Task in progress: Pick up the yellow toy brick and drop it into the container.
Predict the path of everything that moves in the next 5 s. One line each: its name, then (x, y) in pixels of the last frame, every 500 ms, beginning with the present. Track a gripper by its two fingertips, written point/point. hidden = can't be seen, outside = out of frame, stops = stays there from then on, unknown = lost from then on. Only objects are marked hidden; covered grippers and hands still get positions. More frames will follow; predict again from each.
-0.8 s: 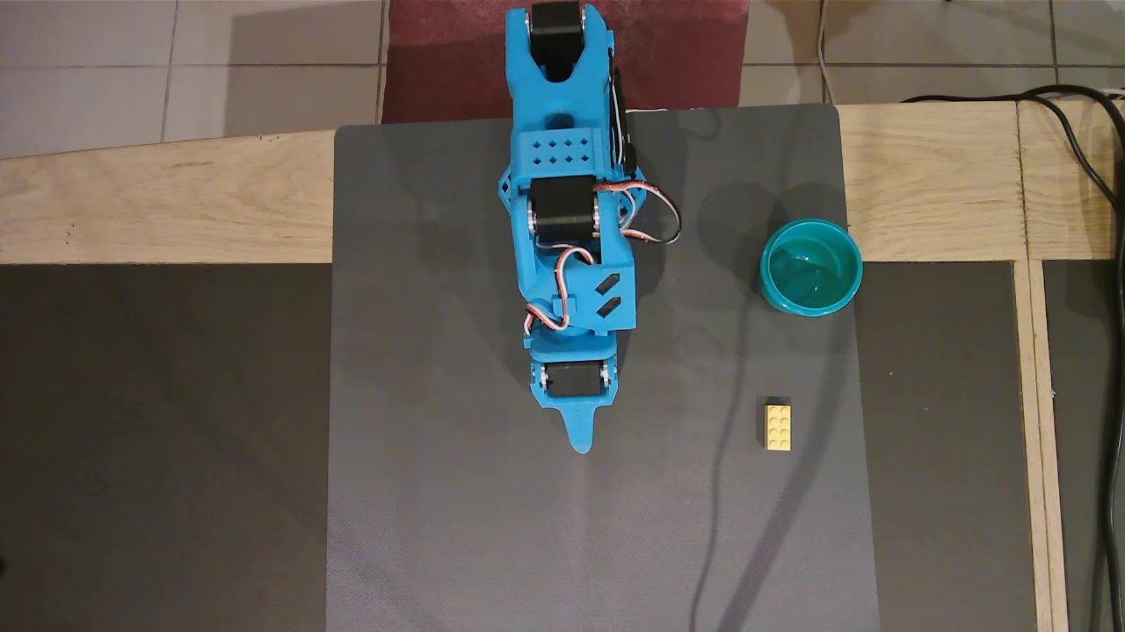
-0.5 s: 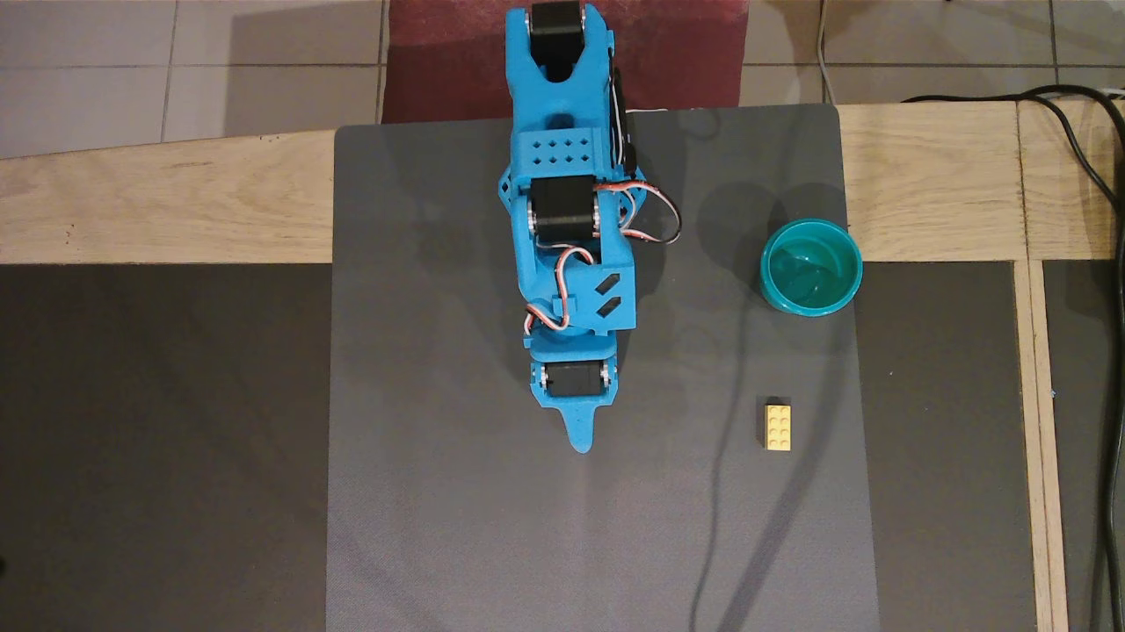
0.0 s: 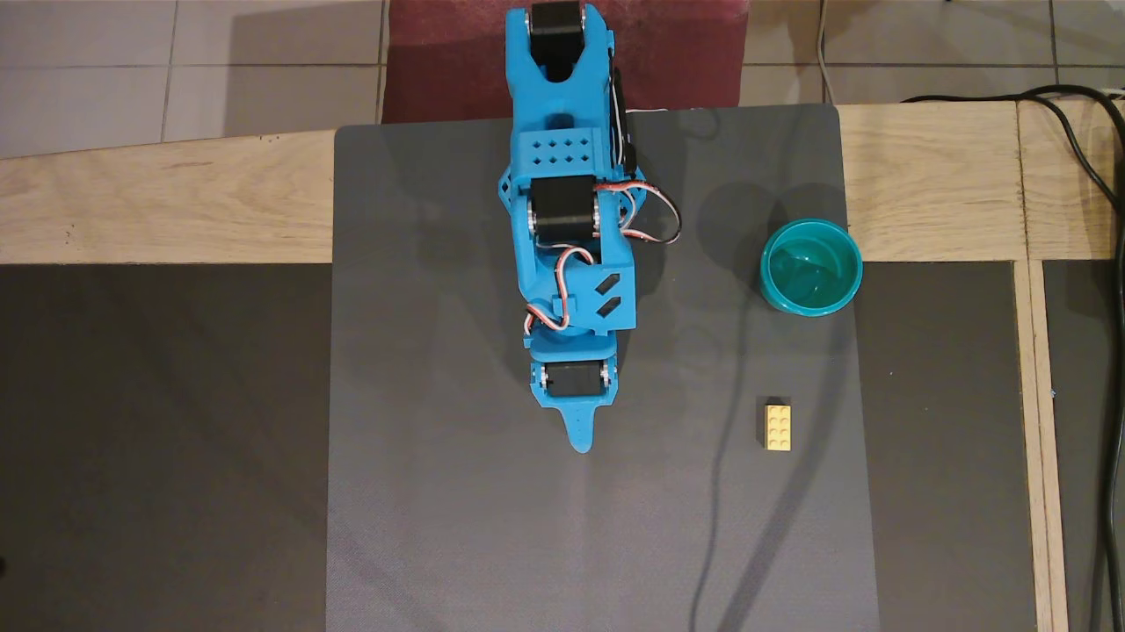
blue robot gripper: (582, 449)/(580, 441) (582, 449)/(580, 441) (635, 454)/(630, 444) (687, 459)/(680, 447) (744, 447)/(727, 430) (805, 409)/(768, 383) (801, 412)/(755, 379) (793, 433)/(748, 395) (789, 445)/(749, 408) (787, 436)/(760, 412) (791, 430)/(769, 413)

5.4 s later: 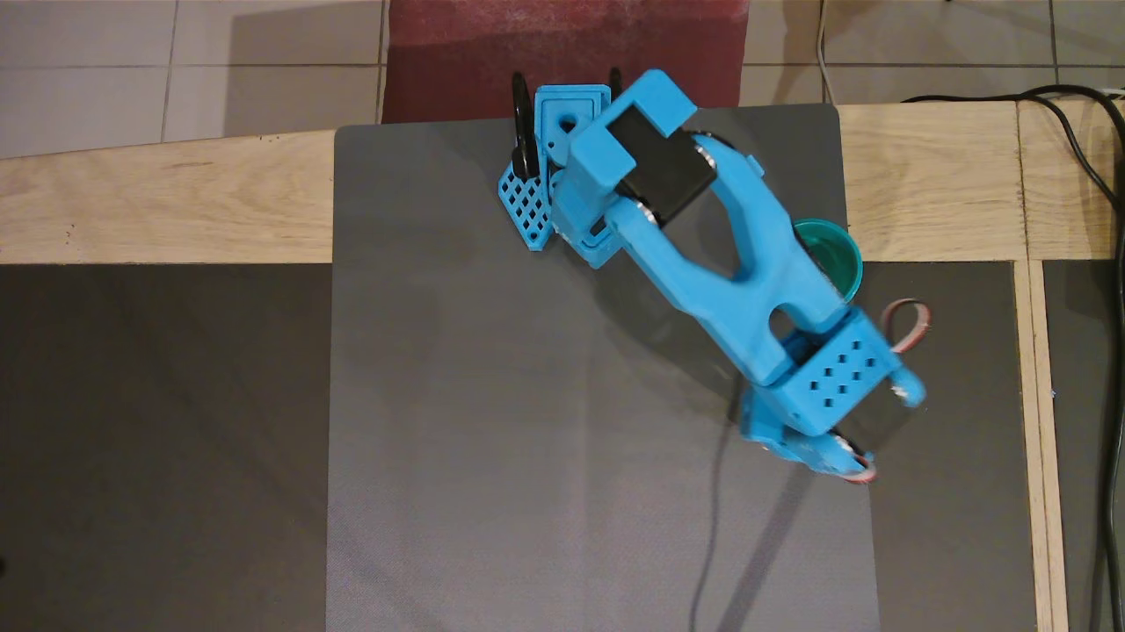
yellow toy brick: hidden (872, 334) (889, 276) (863, 269) (838, 260) (795, 276) hidden (789, 279) stops
blue robot gripper: (798, 430)/(775, 413) (889, 325)/(858, 316) (906, 264)/(872, 258) (878, 258)/(846, 252) (854, 251)/(823, 246) (869, 283)/(824, 272) (823, 460)/(805, 442) (631, 515)/(627, 499) (538, 444)/(539, 435) (552, 453)/(552, 444) (557, 454)/(557, 445)

